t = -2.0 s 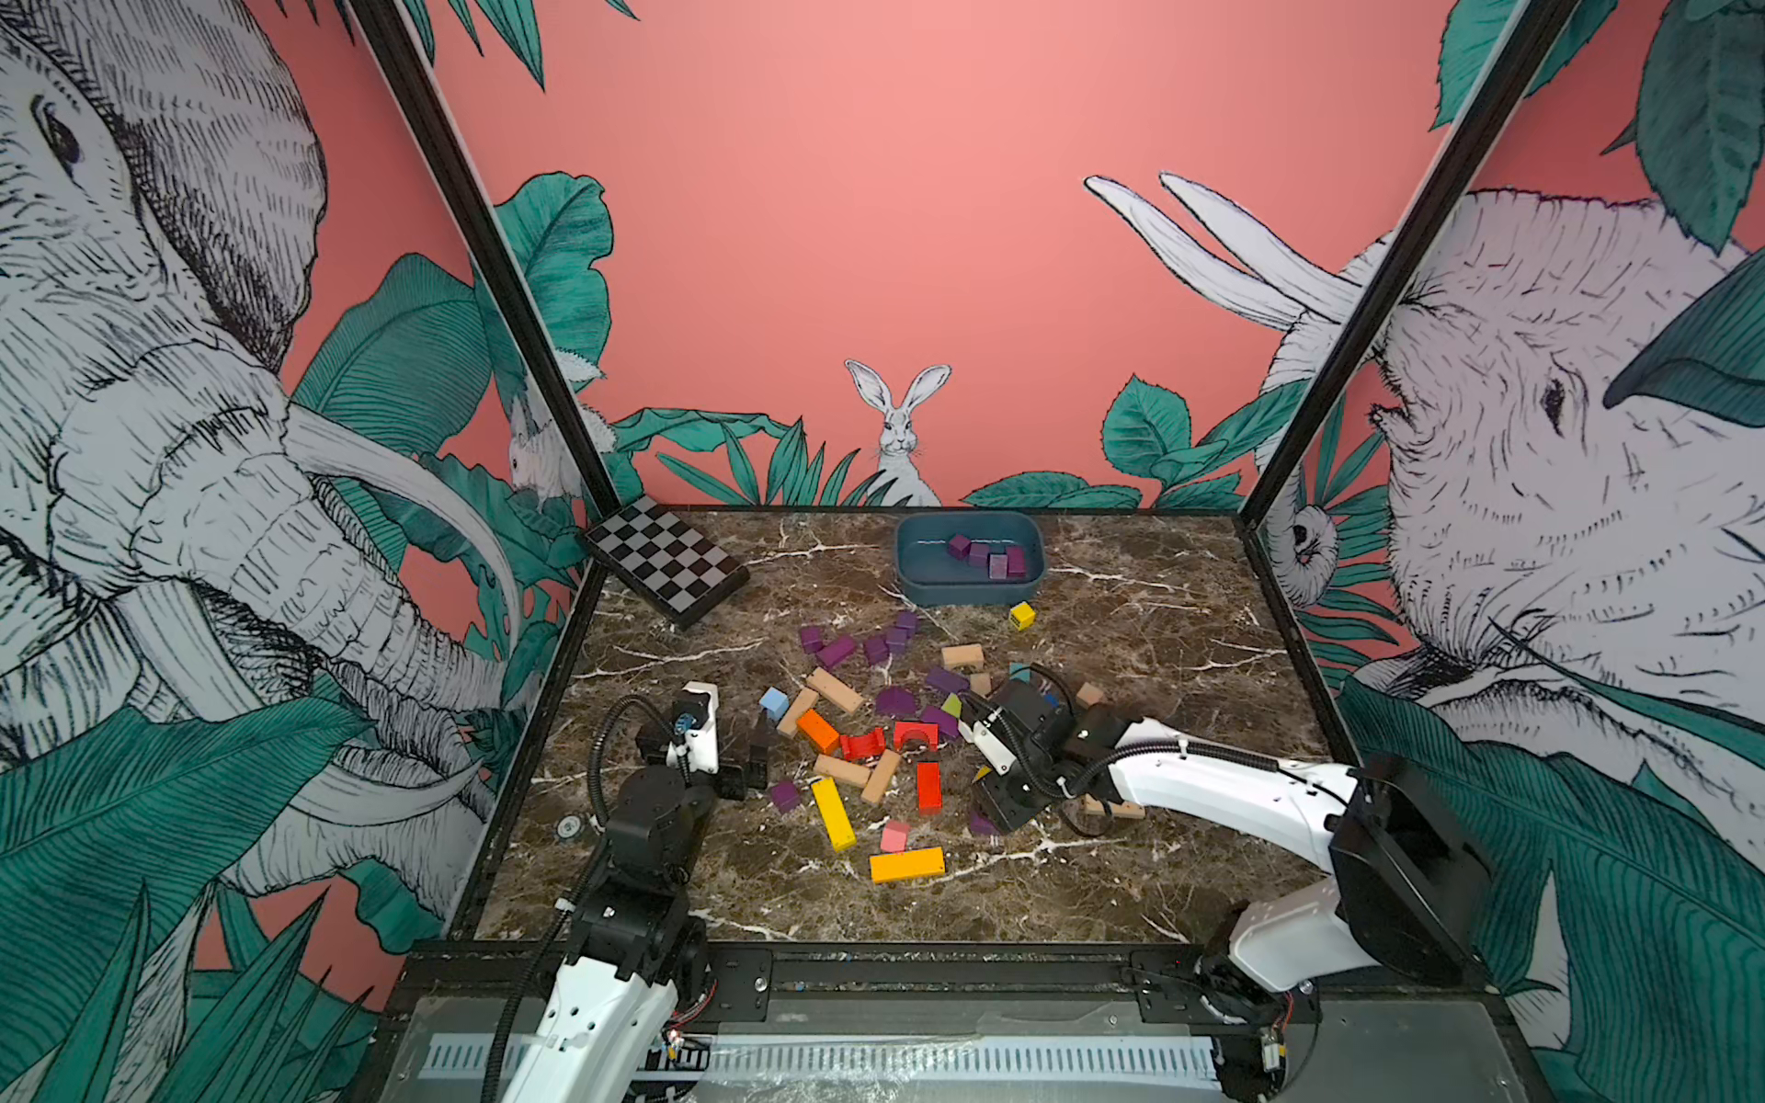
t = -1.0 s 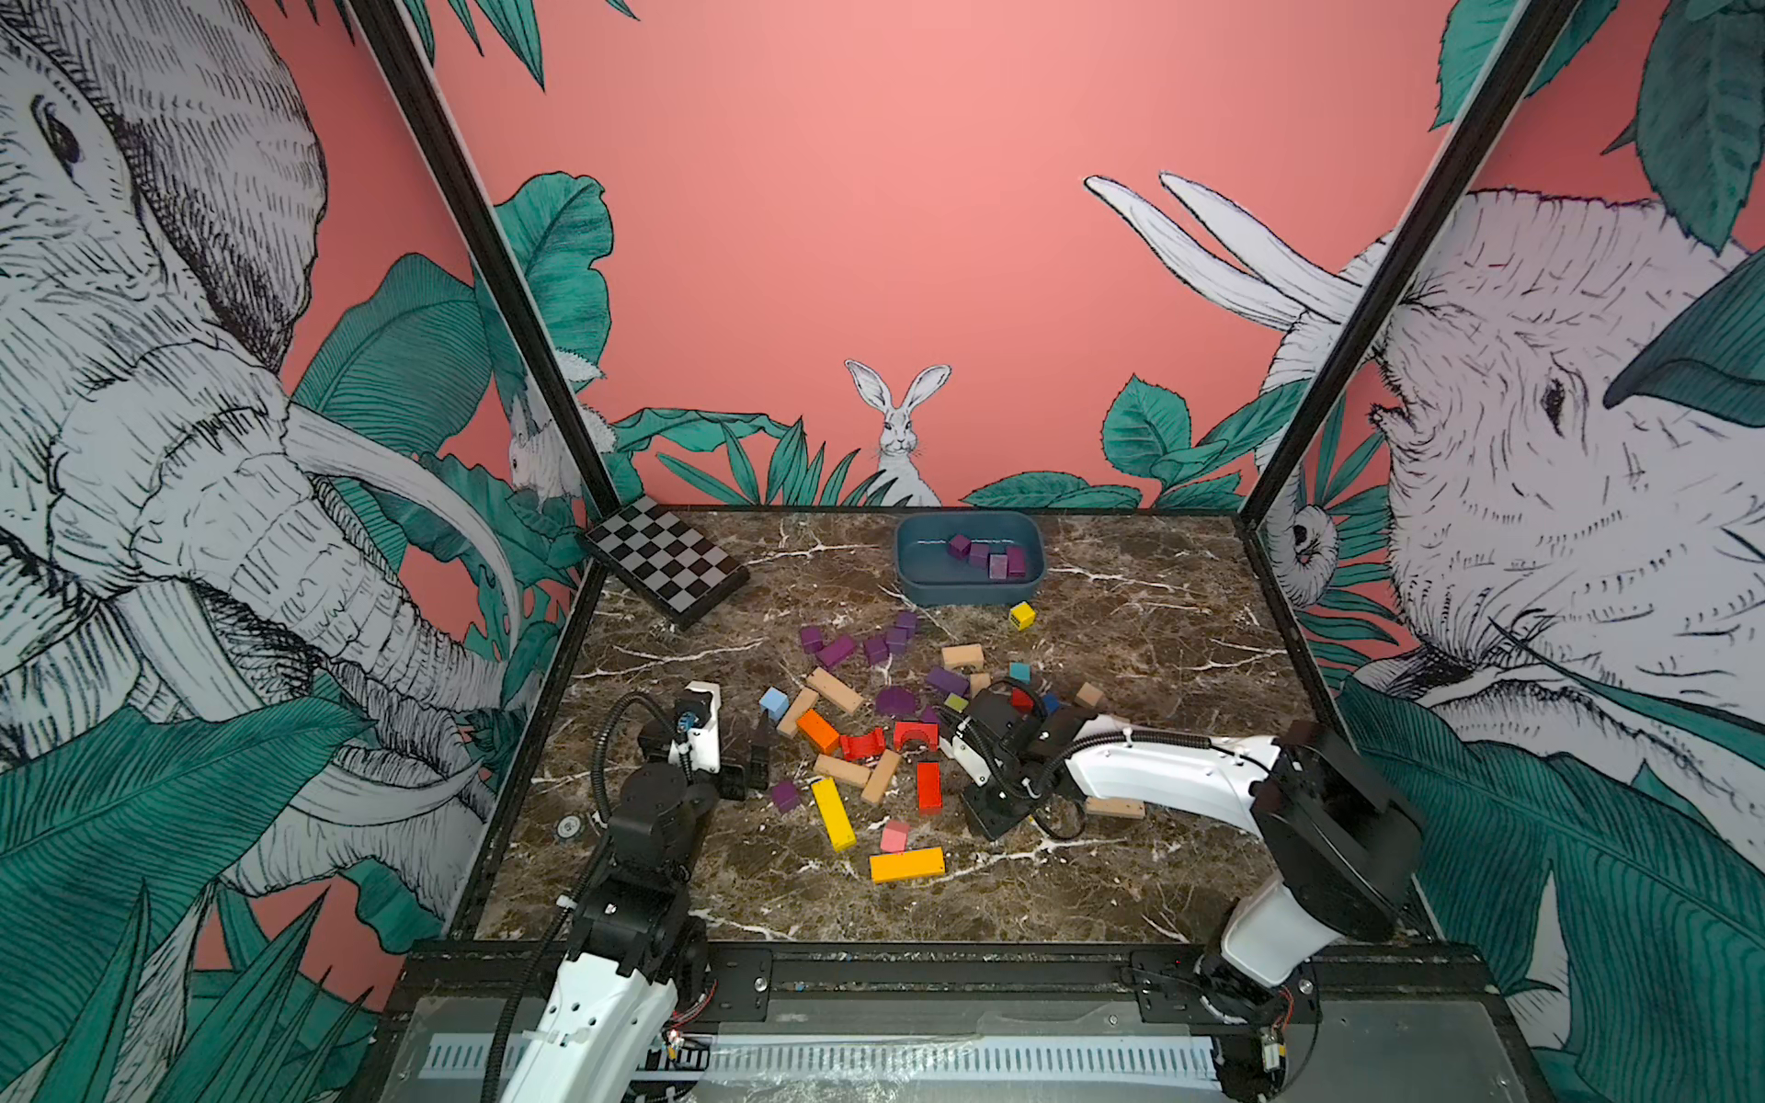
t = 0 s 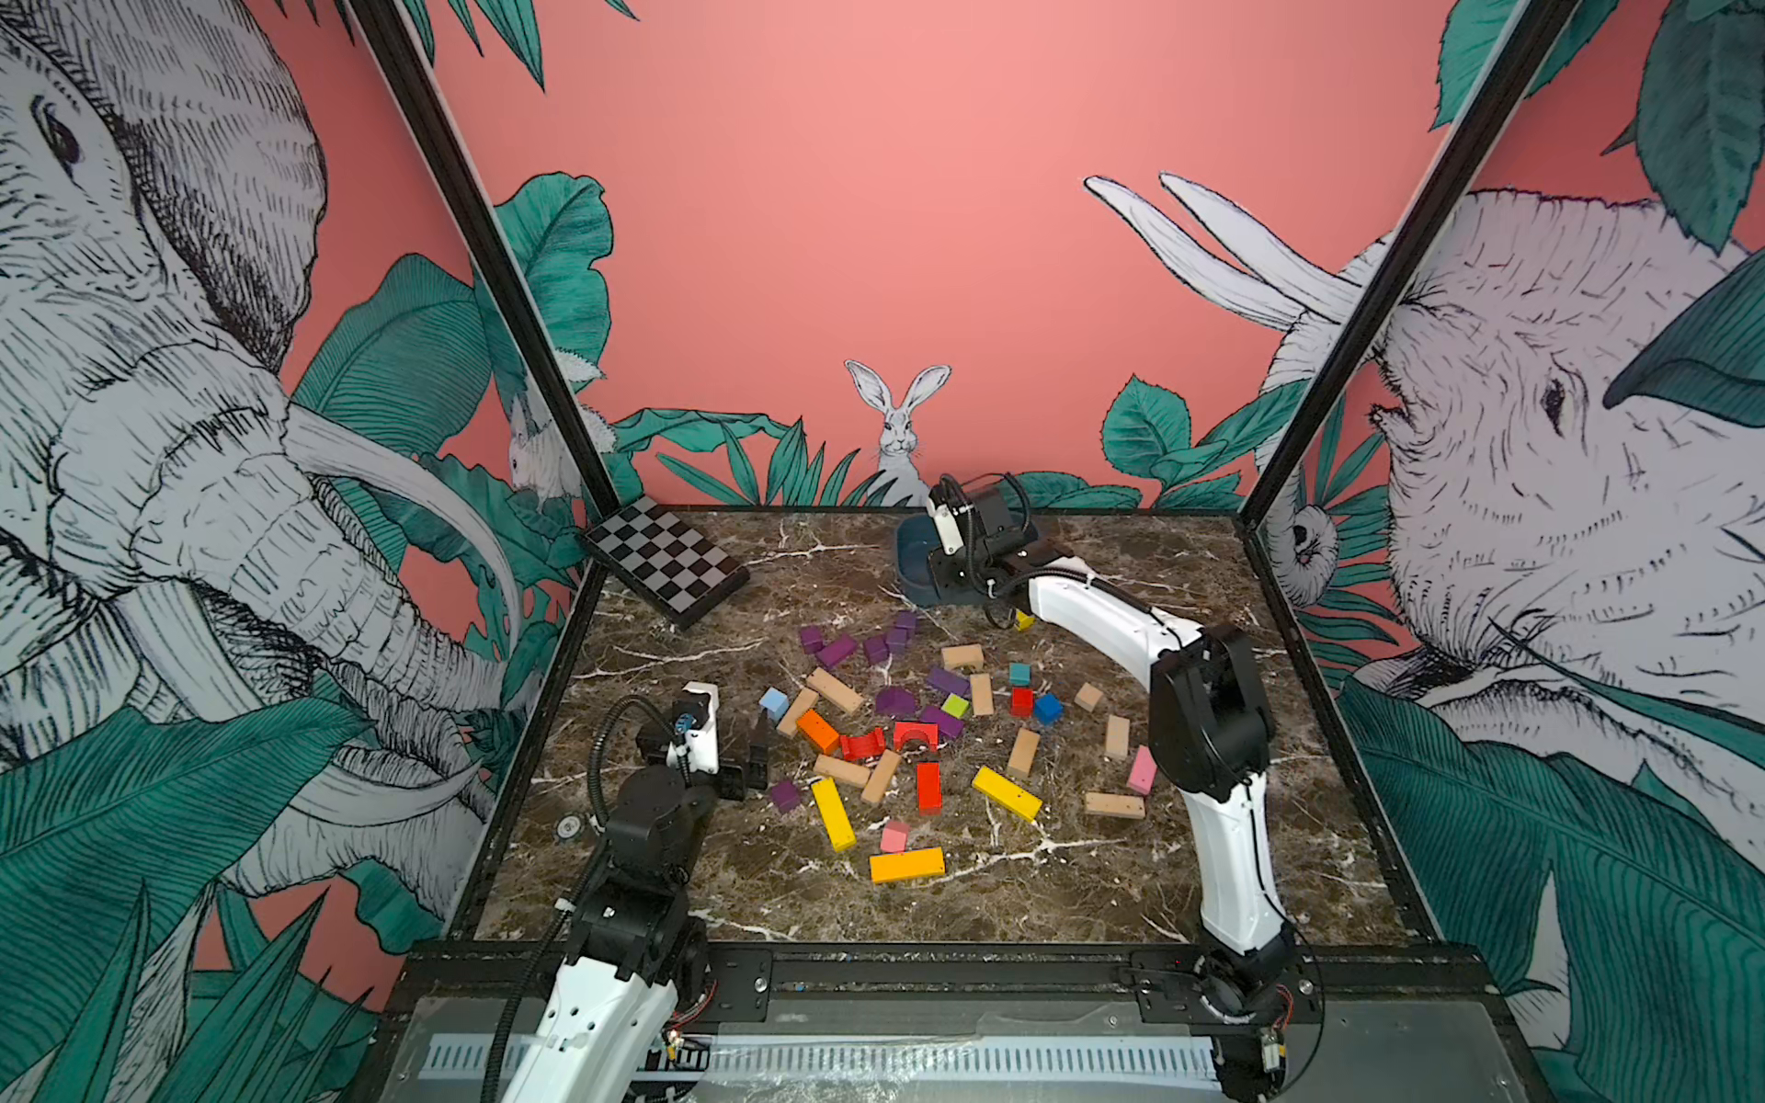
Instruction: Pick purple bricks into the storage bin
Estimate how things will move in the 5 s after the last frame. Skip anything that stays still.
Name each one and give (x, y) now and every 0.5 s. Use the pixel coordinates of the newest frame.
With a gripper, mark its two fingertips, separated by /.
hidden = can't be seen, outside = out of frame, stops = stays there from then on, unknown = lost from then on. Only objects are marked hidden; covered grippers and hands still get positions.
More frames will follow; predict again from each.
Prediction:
left gripper: (764, 745)/(758, 786) (764, 745)/(758, 786) (767, 742)/(761, 786) (769, 742)/(764, 786) (769, 742)/(764, 786) (776, 735)/(771, 779) (799, 651)/(794, 690) (834, 615)/(826, 654) (838, 615)/(830, 651) (832, 619)/(824, 650) (827, 624)/(819, 646)
right gripper: (932, 571)/(949, 590) (924, 554)/(940, 574) (921, 560)/(940, 576) (919, 555)/(943, 579) (939, 552)/(961, 579) (998, 673)/(1018, 705) (1052, 765)/(1072, 800) stops

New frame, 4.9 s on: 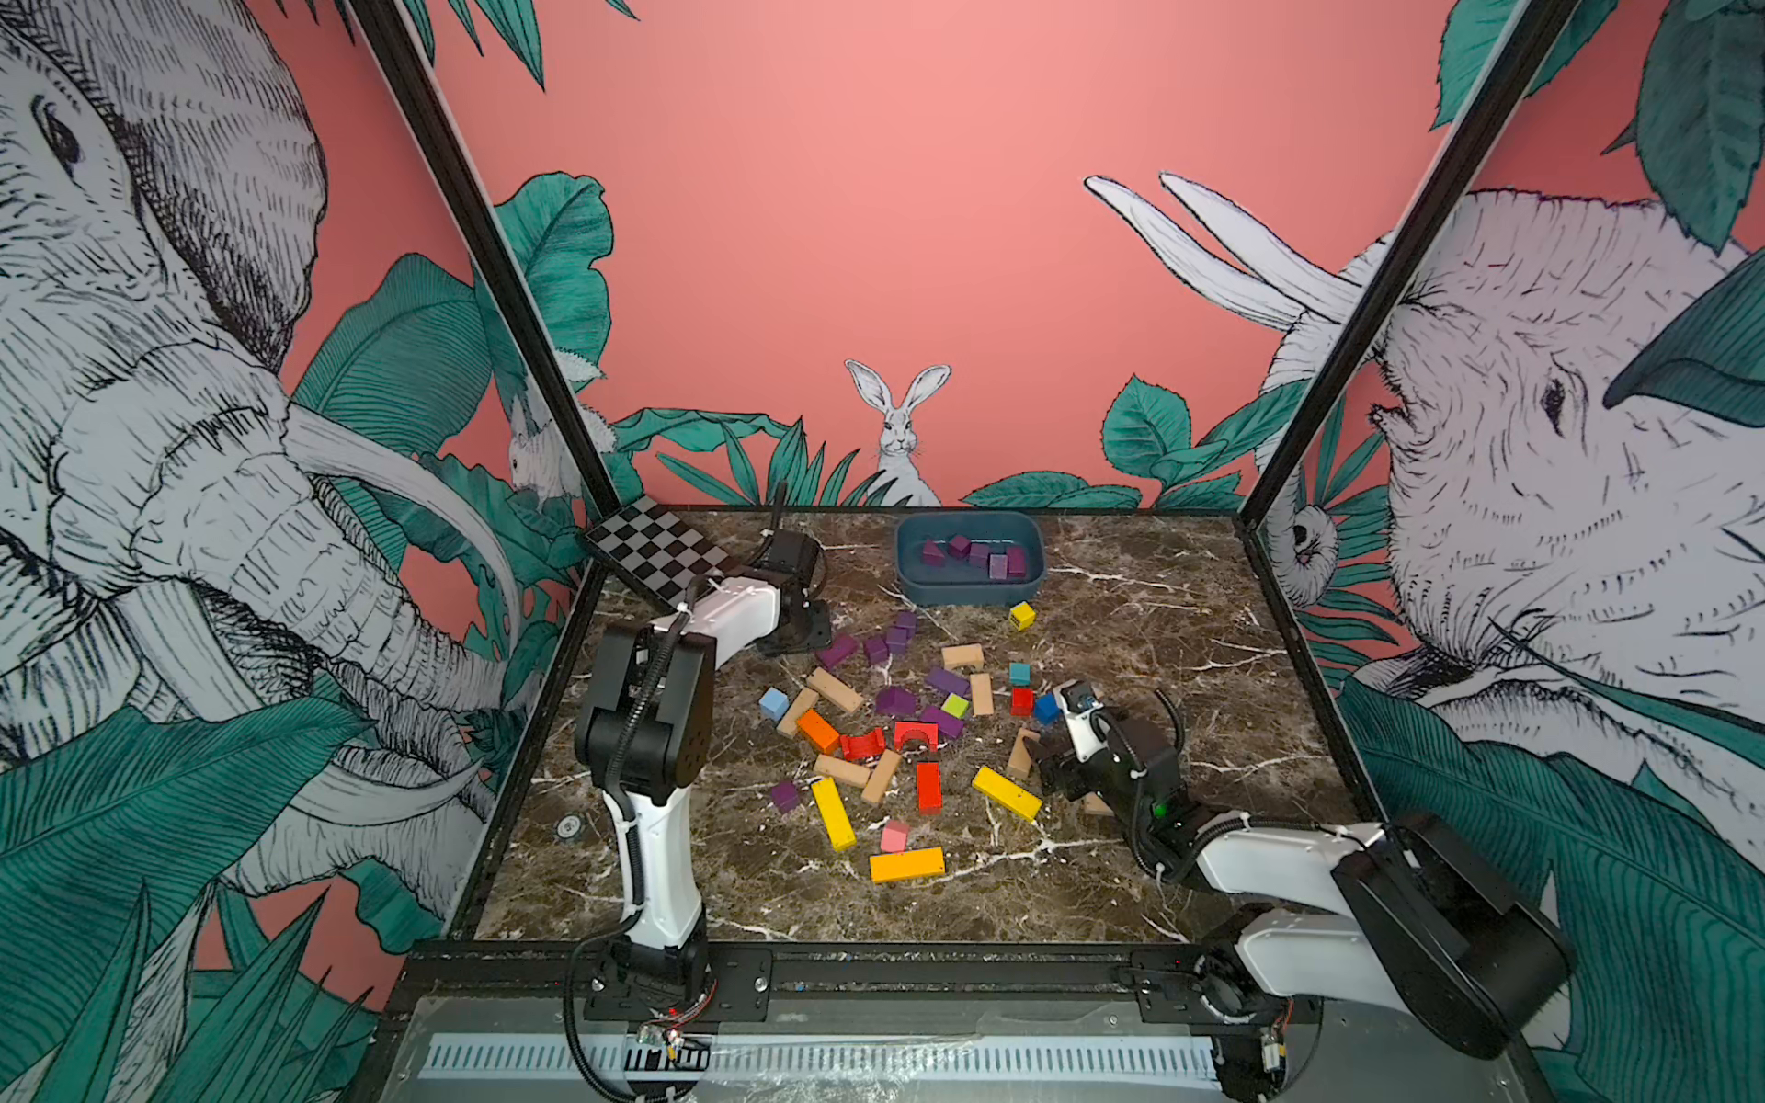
left gripper: (827, 626)/(819, 648) (827, 617)/(819, 639) (833, 593)/(825, 614) (884, 542)/(872, 557) (946, 547)/(930, 558) (950, 550)/(933, 563) (962, 546)/(946, 576) (952, 565)/(927, 601) (932, 615)/(905, 642) stops

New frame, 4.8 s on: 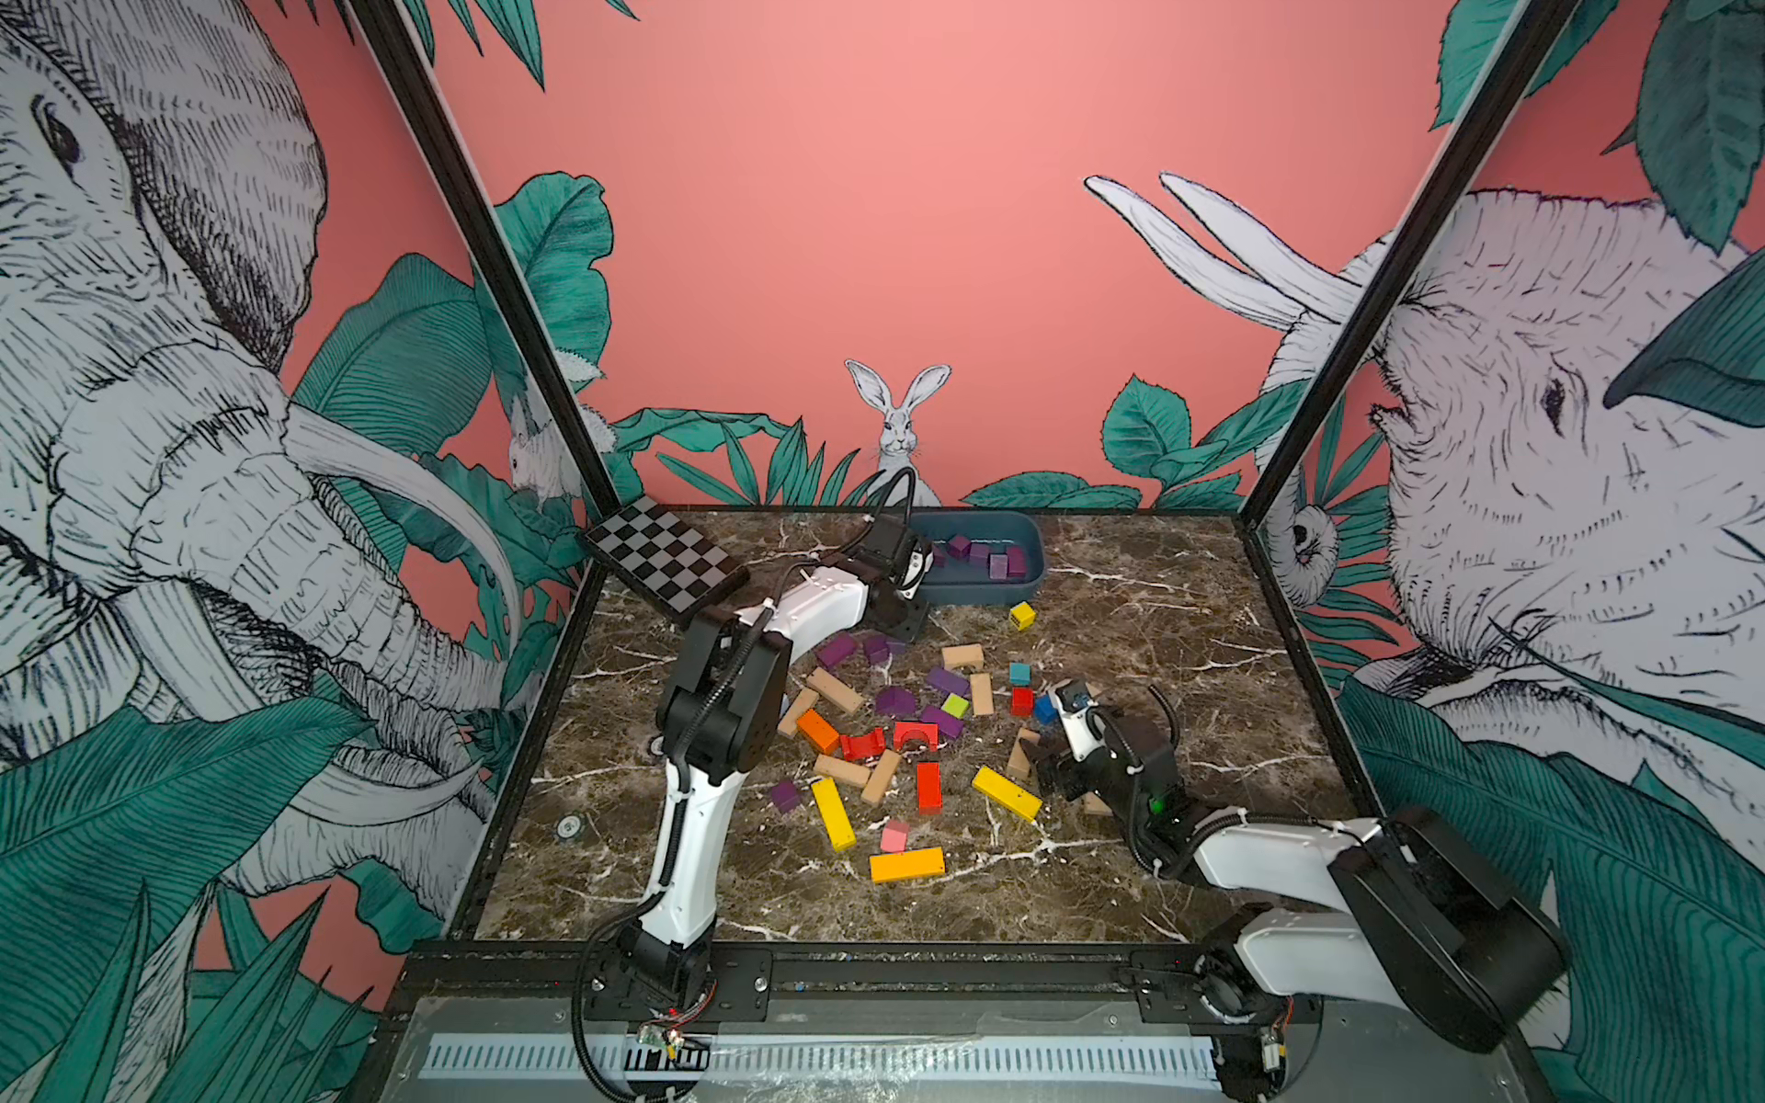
left gripper: (921, 615)/(902, 634) (918, 613)/(898, 631) (917, 606)/(897, 622) (925, 575)/(906, 591) (938, 550)/(917, 565) (944, 562)/(922, 577) (949, 563)/(924, 583) (952, 576)/(924, 604) (922, 623)/(897, 654) (905, 641)/(884, 673) (901, 634)/(882, 667)

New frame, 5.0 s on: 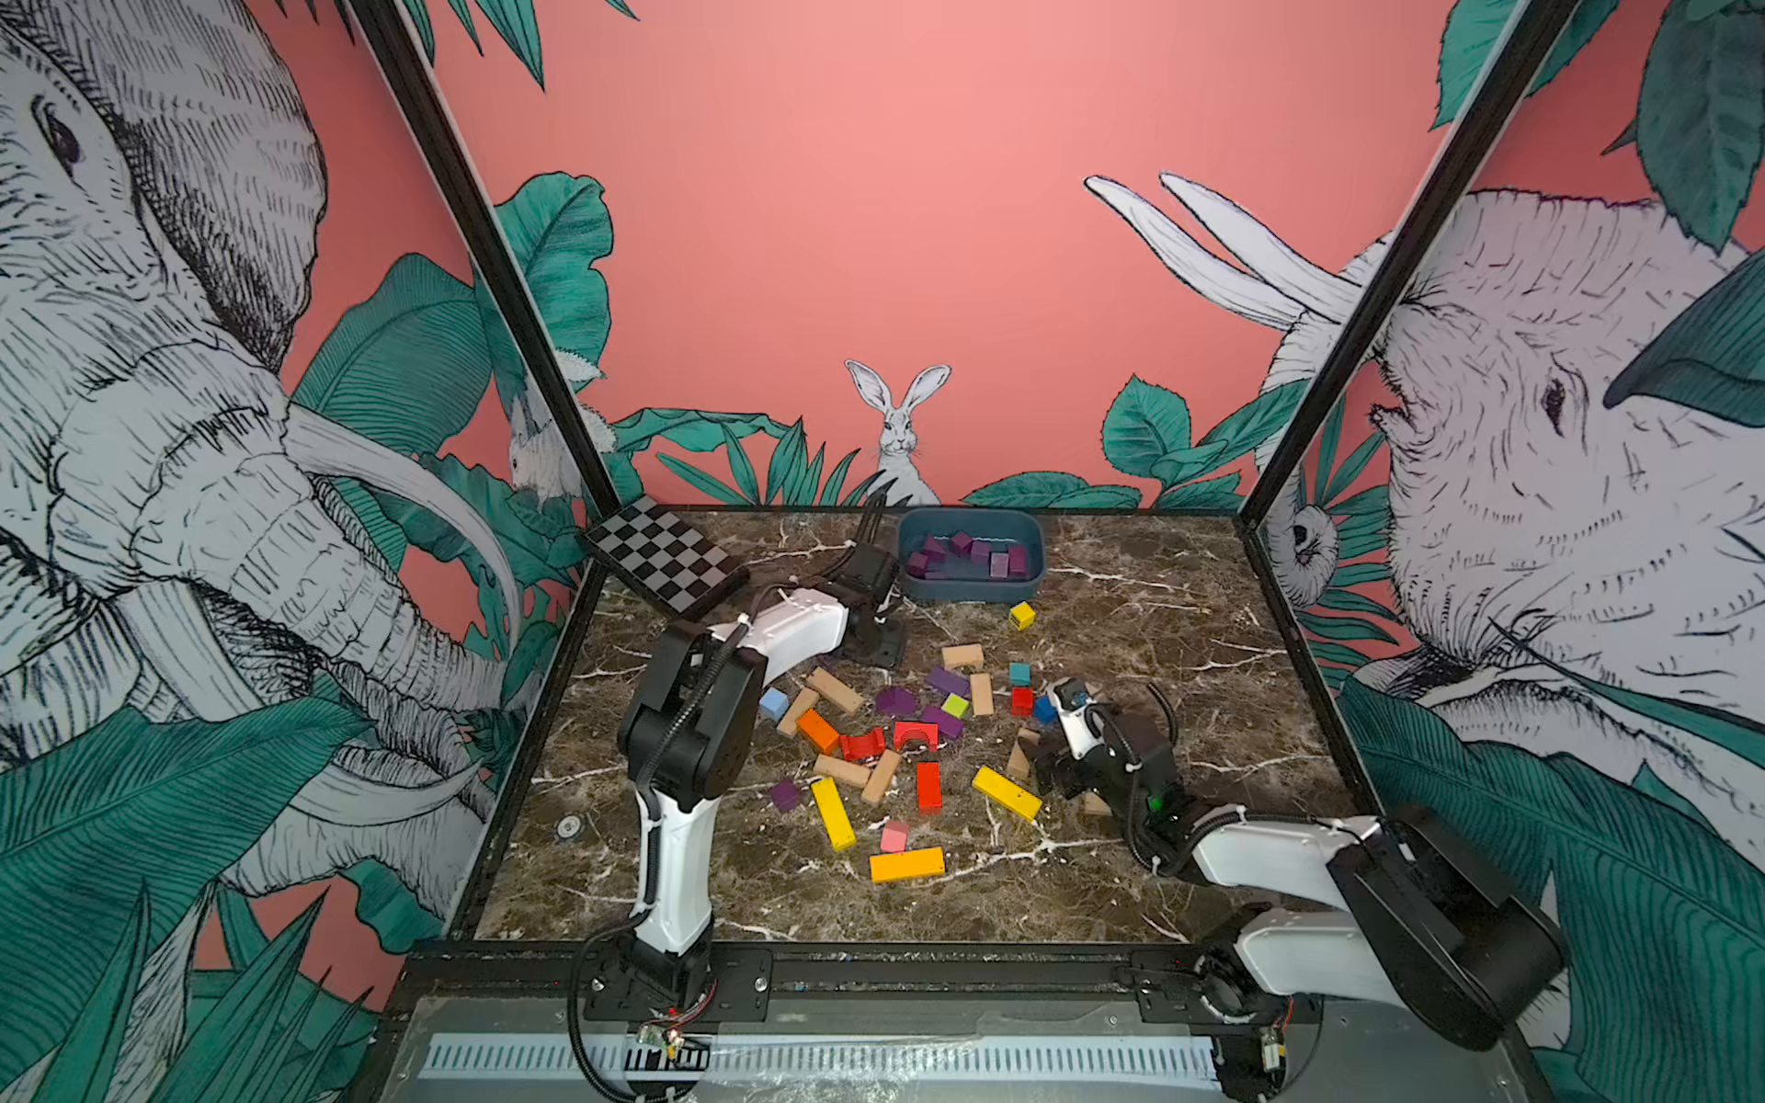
left gripper: (902, 634)/(882, 667) (898, 636)/(882, 664) (894, 636)/(880, 659) (893, 628)/(879, 650) (899, 610)/(883, 630) (902, 601)/(885, 620) (902, 601)/(885, 620) (911, 573)/(895, 591) (932, 533)/(915, 549) (956, 556)/(937, 570) (958, 561)/(937, 575)

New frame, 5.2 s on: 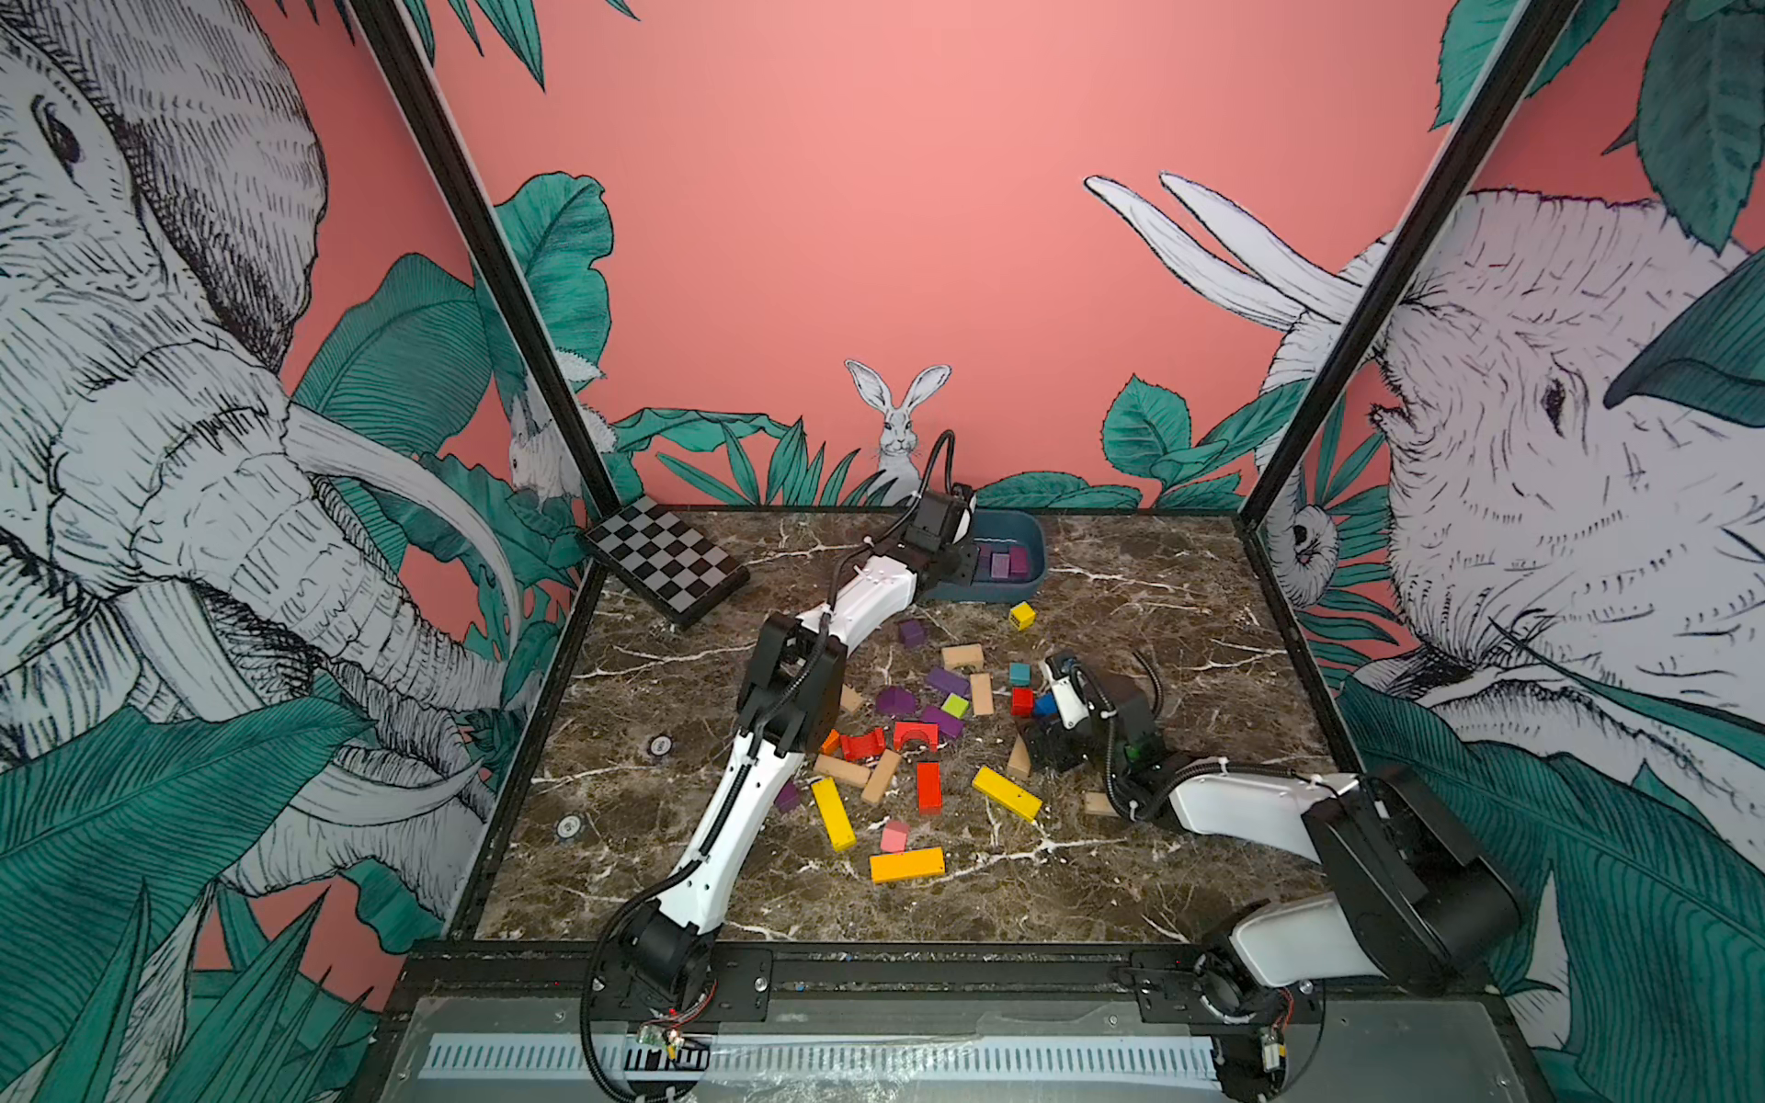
purple brick: (896, 700) (896, 700) (896, 700) (896, 700) (896, 700) (896, 700) (896, 700) (896, 700) (896, 698) (924, 631) hidden
left gripper: (957, 565)/(935, 579) (960, 565)/(935, 582) (979, 554)/(954, 582) (938, 642)/(907, 673) (907, 700)/(877, 731) (912, 694)/(879, 722) (913, 690)/(880, 714) (909, 691)/(882, 709) (907, 689)/(882, 706) (938, 626)/(913, 640) (976, 585)/(952, 596)

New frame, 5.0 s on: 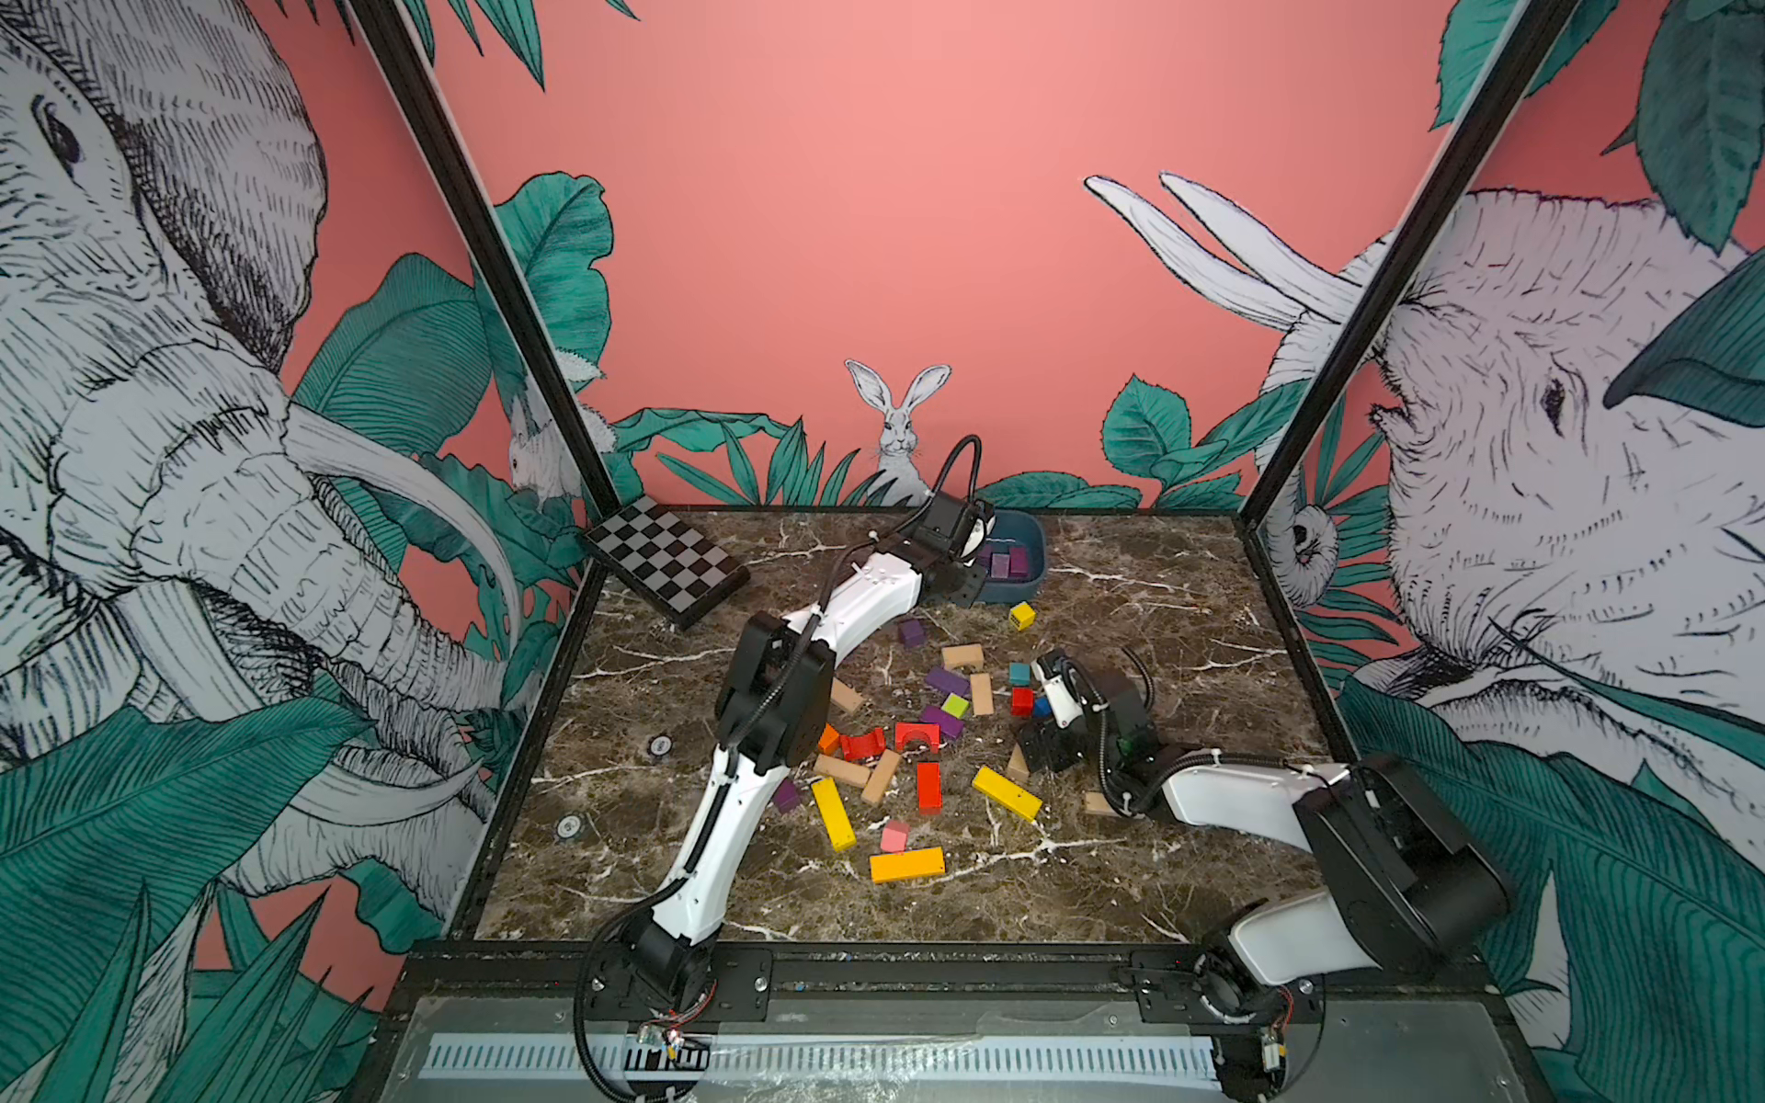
teal storage bin: (968, 554) (968, 554) (968, 554) (968, 554) (968, 554) (968, 554) (968, 554) (968, 554) (968, 554) (963, 577) (957, 601)
purple brick: hidden hidden hidden hidden hidden (935, 551) (935, 551) (935, 551) (935, 551) (928, 575) (921, 596)
purple brick: hidden hidden hidden hidden hidden (927, 557) (927, 557) (927, 557) (927, 557) (921, 580) (916, 601)
purple cube: hidden hidden hidden hidden hidden (918, 565) (918, 565) (918, 565) (918, 565) (911, 592) (902, 615)
purple cube: hidden hidden hidden hidden hidden (938, 571) (938, 571) (938, 571) (938, 571) (930, 598) (924, 620)
purple brick: hidden hidden hidden hidden hidden (976, 565) (976, 565) (976, 565) (976, 565) (971, 588) (965, 612)
left gripper: (976, 585)/(952, 596) (986, 575)/(961, 588) (990, 571)/(965, 585) (993, 568)/(962, 587) (998, 557)/(968, 585) (913, 651)/(885, 684) (875, 733)/(850, 771) (857, 772)/(832, 810) stops
right gripper: (1018, 731)/(1037, 769) (1018, 731)/(1037, 769) (1018, 731)/(1037, 769) (1018, 731)/(1037, 769) (1018, 731)/(1037, 769) (1042, 604)/(1048, 640) (1044, 582)/(1050, 616) (1044, 552)/(1047, 583) (1035, 547)/(1043, 568) (1028, 569)/(1041, 584) (1026, 598)/(1040, 612)

